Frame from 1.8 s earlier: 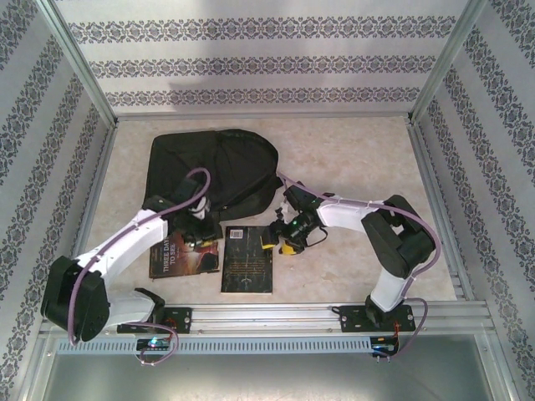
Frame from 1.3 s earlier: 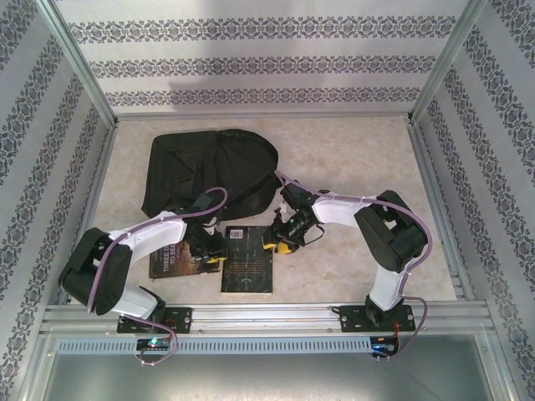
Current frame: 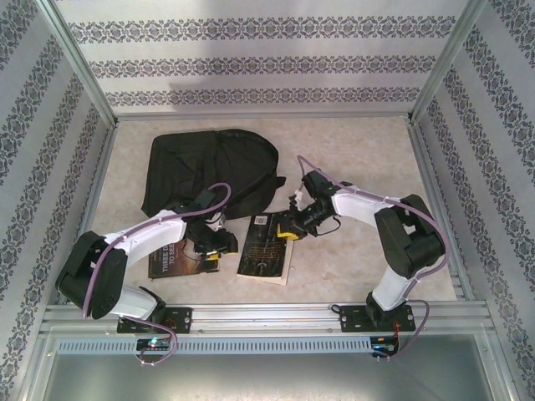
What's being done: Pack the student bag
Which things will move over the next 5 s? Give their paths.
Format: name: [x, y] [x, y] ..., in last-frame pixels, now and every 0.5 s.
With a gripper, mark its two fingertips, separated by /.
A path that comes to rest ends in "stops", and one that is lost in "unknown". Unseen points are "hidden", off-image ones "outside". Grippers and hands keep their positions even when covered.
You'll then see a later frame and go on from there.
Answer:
black book with barcode: [267, 246] [272, 243] [276, 239] [280, 236] [282, 238] [280, 216] [270, 191] [262, 182] [262, 185] [267, 189] [270, 195]
robot's left gripper: [221, 256]/[235, 253] [235, 246]/[252, 240] [245, 244]/[257, 237] [252, 232]/[257, 228] [261, 236]/[268, 229] [266, 219]/[269, 218] [257, 184]/[261, 185] [244, 188]/[247, 192] [244, 203]/[245, 207] [248, 203]/[249, 207] [245, 192]/[247, 196]
robot's right gripper: [279, 236]/[281, 237] [286, 223]/[287, 225] [288, 220]/[288, 222] [295, 228]/[297, 230] [297, 234]/[299, 236] [301, 222]/[313, 234] [301, 179]/[318, 193] [305, 146]/[309, 172] [288, 149]/[292, 175] [284, 161]/[291, 183] [314, 160]/[327, 173]

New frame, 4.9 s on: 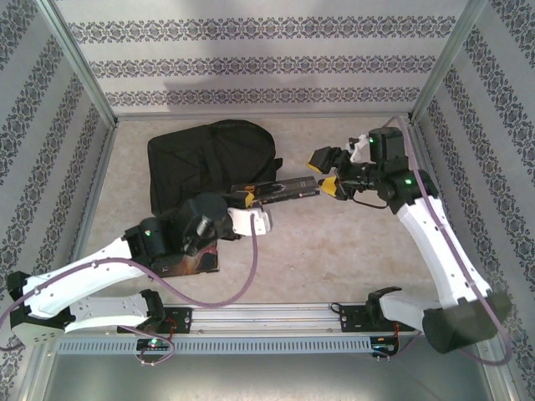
black backpack: [212, 170] [212, 170] [212, 170] [212, 170] [212, 170] [212, 170] [212, 170] [212, 170] [214, 172] [222, 180] [225, 182]
black book with barcode: [270, 192] [269, 206] [268, 221] [271, 220] [281, 206] [334, 190] [344, 201] [343, 208] [339, 203] [316, 165] [278, 153]
robot's left gripper: [253, 199]/[254, 203] [233, 197]/[235, 200] [240, 219]/[240, 223] [241, 220]/[241, 225] [242, 192]/[247, 213] [232, 143]/[253, 148] [254, 144]/[276, 145] [259, 153]/[270, 153] [263, 154]/[263, 154] [239, 154]/[239, 154] [232, 164]/[241, 163]
robot's right gripper: [307, 164]/[318, 182] [311, 187]/[330, 169] [299, 214]/[311, 182] [286, 222]/[287, 208] [297, 207]/[299, 203] [351, 187]/[356, 188] [348, 201]/[353, 203] [347, 210]/[352, 211] [347, 207]/[351, 209] [327, 165]/[330, 168] [292, 150]/[294, 154]

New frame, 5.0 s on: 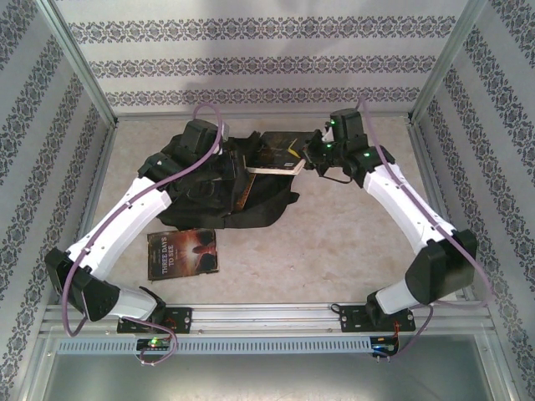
black backpack: [225, 182] [222, 181] [219, 180] [217, 179] [213, 177] [208, 172] [210, 173] [213, 173] [216, 174] [219, 167] [222, 161]
black book with barcode: [278, 153] [269, 153] [270, 158] [267, 165] [232, 169] [209, 167] hidden hidden hidden hidden hidden
Three Days to See book: [183, 252] [183, 252] [183, 252] [183, 252] [183, 252] [183, 252] [183, 252] [183, 252] [183, 252] [203, 257] [224, 261]
robot's left gripper: [232, 164]/[241, 163] [226, 154]/[247, 152] [231, 157]/[232, 157] [224, 144]/[225, 144] [222, 140]/[223, 140] [217, 127]/[218, 126] [232, 127]/[233, 126] [198, 154]/[224, 143] [145, 245]/[164, 223] [150, 252]/[165, 233] [168, 260]/[185, 243]
robot's right gripper: [291, 150]/[293, 154] [277, 147]/[279, 151] [279, 153]/[281, 157] [283, 161]/[285, 164] [240, 166]/[242, 169] [204, 153]/[223, 168] [264, 149]/[287, 161] [289, 190]/[315, 193] [295, 218]/[321, 219] [296, 222]/[322, 223] [289, 226]/[313, 228]

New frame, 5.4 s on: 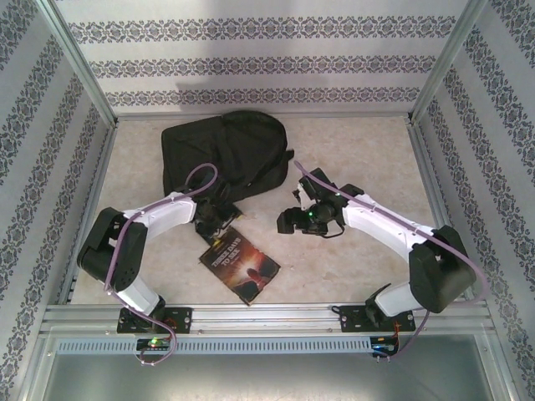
Three Days to See book: [240, 265] [243, 261] [242, 261] [245, 261] [249, 256] [254, 244] [254, 236] [253, 233] [251, 227] [249, 207] [242, 170]
robot's left gripper: [219, 239]/[237, 221] [216, 238]/[234, 222] [210, 266]/[224, 255] [214, 262]/[228, 253] [221, 257]/[237, 249] [232, 240]/[254, 229] [228, 249]/[248, 237] [229, 250]/[245, 234] [249, 227]/[251, 224] [246, 202]/[248, 201] [234, 174]/[236, 174]
robot's right gripper: [281, 230]/[302, 232] [261, 242]/[274, 241] [255, 251]/[263, 251] [256, 250]/[262, 251] [267, 250]/[269, 250] [273, 239]/[274, 240] [273, 232]/[274, 233] [270, 229]/[270, 229] [271, 228]/[272, 229] [283, 206]/[296, 215] [293, 178]/[309, 185]

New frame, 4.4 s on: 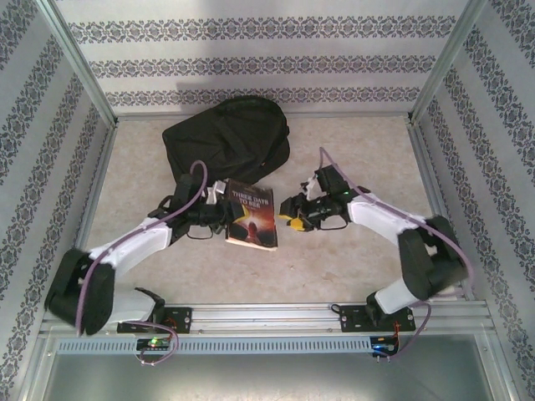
Three Days to See book: [251, 215] [242, 174] [238, 153] [233, 131] [229, 110] [265, 140] [302, 169] [332, 194] [339, 200] [338, 204] [336, 206]
robot's left gripper: [247, 217]/[249, 215] [238, 178]/[240, 178] [231, 135]/[232, 134] [229, 112]/[230, 110] [230, 116]/[230, 114] [228, 121]/[229, 118] [228, 138]/[244, 125] [242, 155]/[266, 156] [219, 154]/[240, 146] [226, 149]/[238, 138] [230, 147]/[239, 139]
robot's right gripper: [278, 217]/[287, 224] [292, 181]/[309, 189] [282, 152]/[291, 167] [260, 132]/[264, 153] [254, 118]/[254, 127] [252, 122]/[252, 124] [305, 140]/[306, 143] [348, 193]/[351, 195] [356, 197]/[358, 199] [349, 202]/[352, 204] [348, 200]/[351, 203]

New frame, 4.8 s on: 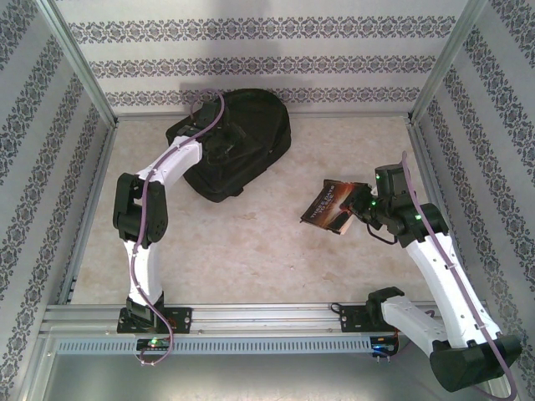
black backpack: [231, 143] [228, 156] [226, 169] [225, 179] [228, 179] [230, 179] [228, 180] [227, 185] [231, 187] [222, 192] [224, 192]
Three Days to See book: [336, 206] [335, 207] [335, 207] [335, 208] [335, 211] [335, 206] [328, 187] [304, 172] [275, 166] [261, 170] [260, 172]
robot's left gripper: [230, 147]/[240, 137] [231, 160]/[243, 152] [199, 188]/[213, 181] [212, 162]/[230, 156] [219, 164]/[238, 166] [224, 166]/[225, 166] [218, 150]/[218, 150] [222, 155]/[222, 155] [221, 151]/[241, 143] [248, 156]/[270, 153] [234, 171]/[257, 172]
robot's right gripper: [349, 201]/[351, 203] [348, 203]/[350, 205] [349, 205]/[351, 207] [347, 203]/[349, 205] [348, 205]/[350, 207] [347, 208]/[350, 210] [347, 180]/[350, 182] [317, 163]/[319, 165] [288, 159]/[290, 162] [276, 163]/[277, 165] [274, 164]/[276, 166]

